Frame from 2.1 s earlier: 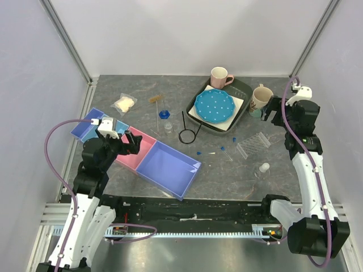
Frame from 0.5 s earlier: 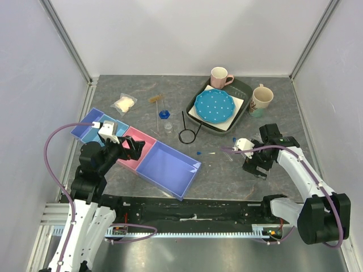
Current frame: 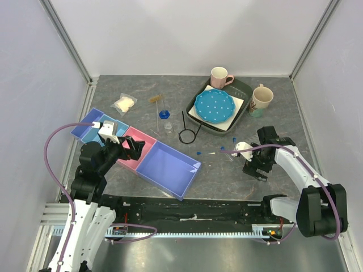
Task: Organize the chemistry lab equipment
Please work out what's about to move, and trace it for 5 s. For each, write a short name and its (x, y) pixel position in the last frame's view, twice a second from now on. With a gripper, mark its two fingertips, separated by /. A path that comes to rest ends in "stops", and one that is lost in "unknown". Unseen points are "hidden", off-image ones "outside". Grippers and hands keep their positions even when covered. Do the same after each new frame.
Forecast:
glass flask with white stopper: (263, 172) (262, 171) (256, 169) (228, 162) (195, 164) (179, 169) (177, 168) stops
robot's left gripper: (126, 137)/(143, 141) (126, 137)/(143, 141) (126, 137)/(143, 141) (125, 137)/(143, 141) (113, 137)/(132, 138) (100, 139)/(121, 137) (100, 139)/(120, 137) (100, 140)/(120, 137) (120, 138)/(137, 138) (149, 137)/(163, 138) (157, 127)/(173, 129)
robot's right gripper: (258, 179)/(262, 162) (259, 179)/(263, 163) (255, 173)/(259, 158) (235, 162)/(236, 145) (191, 166)/(186, 150) (180, 175)/(174, 160) (179, 176)/(172, 159) (173, 169)/(166, 150) (180, 150)/(178, 128) (216, 139)/(223, 125) (221, 140)/(228, 128)

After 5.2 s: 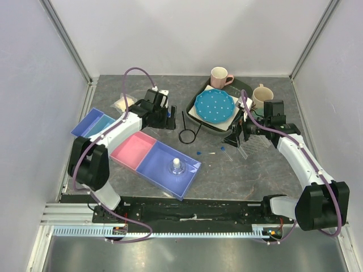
small clear glass bottle: (168, 128) (168, 128) (168, 128) hidden hidden (159, 148) (161, 153) stops
robot's left gripper: (159, 125)/(175, 127) (161, 127)/(176, 130) (164, 129)/(175, 131) (164, 125)/(172, 127) (155, 123)/(164, 125) (153, 147)/(161, 149) (155, 149)/(164, 150) (157, 152)/(167, 153) (155, 148)/(169, 149) (148, 138)/(166, 140) (143, 126)/(160, 124)

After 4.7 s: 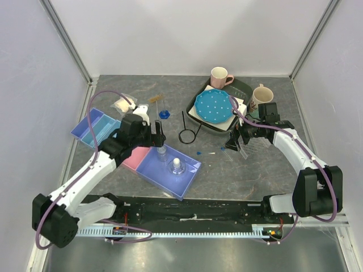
graduated cylinder with blue base: (163, 107) (163, 107) (163, 107) (163, 107) (163, 107) (165, 107) (166, 104) (158, 101) (149, 148) (162, 171) (171, 177)
robot's left gripper: (146, 136)/(164, 137) (146, 121)/(162, 119) (148, 117)/(161, 117) (152, 99)/(164, 99) (157, 96)/(167, 97) (161, 98)/(165, 98) (162, 95)/(166, 95) (153, 90)/(157, 90) (143, 136)/(147, 137) (156, 158)/(159, 158) (162, 166)/(165, 165)

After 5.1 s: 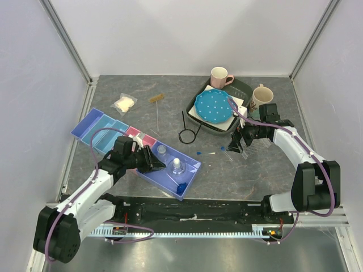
thin glass stirring rod: (157, 116) (157, 116) (157, 116) (157, 116) (157, 116) (157, 116) (157, 116) (157, 116) (157, 116) (159, 116) (167, 116)
robot's left gripper: (162, 167)/(165, 166) (158, 168)/(166, 163) (152, 163)/(163, 158) (143, 130)/(158, 129) (146, 125)/(162, 125) (148, 115)/(163, 116) (153, 106)/(164, 106) (155, 109)/(163, 109) (155, 113)/(161, 113) (160, 115)/(160, 115) (168, 114)/(168, 114)

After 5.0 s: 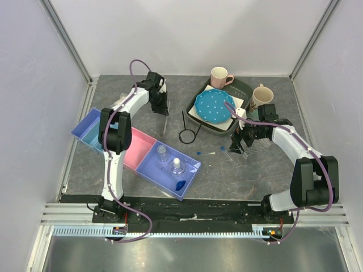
thin glass stirring rod: (167, 117) (165, 105) (144, 124) (137, 146) (136, 150) stops
robot's left gripper: (167, 115)/(167, 115) (165, 101)/(165, 101) (144, 122)/(144, 122) (136, 141)/(136, 141) (135, 146)/(135, 146) (134, 149)/(134, 149) (132, 149)/(136, 147) (125, 138)/(138, 136) (132, 141)/(144, 142) (132, 142)/(143, 144) (133, 143)/(145, 145)
robot's right gripper: (229, 150)/(236, 137) (229, 150)/(236, 137) (229, 150)/(236, 137) (229, 150)/(236, 137) (229, 150)/(236, 137) (229, 150)/(236, 137) (229, 150)/(236, 137) (229, 150)/(236, 137) (229, 146)/(237, 132) (222, 153)/(230, 140) (223, 154)/(231, 142)

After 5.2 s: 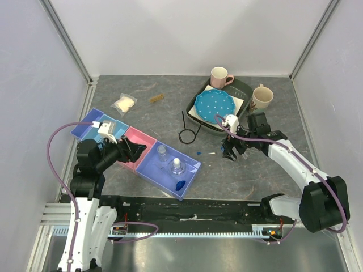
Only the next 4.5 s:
thin glass stirring rod: (136, 152) (136, 152) (136, 152) (136, 152) (135, 152) (130, 148) (121, 139) (117, 136) (115, 139) (113, 140)
robot's left gripper: (134, 143)/(145, 145) (133, 144)/(145, 144) (132, 152)/(141, 149) (131, 155)/(139, 153) (134, 153)/(135, 153) (132, 150)/(132, 150) (118, 133)/(118, 133) (116, 134)/(116, 134) (115, 140)/(115, 140) (107, 139)/(112, 140)

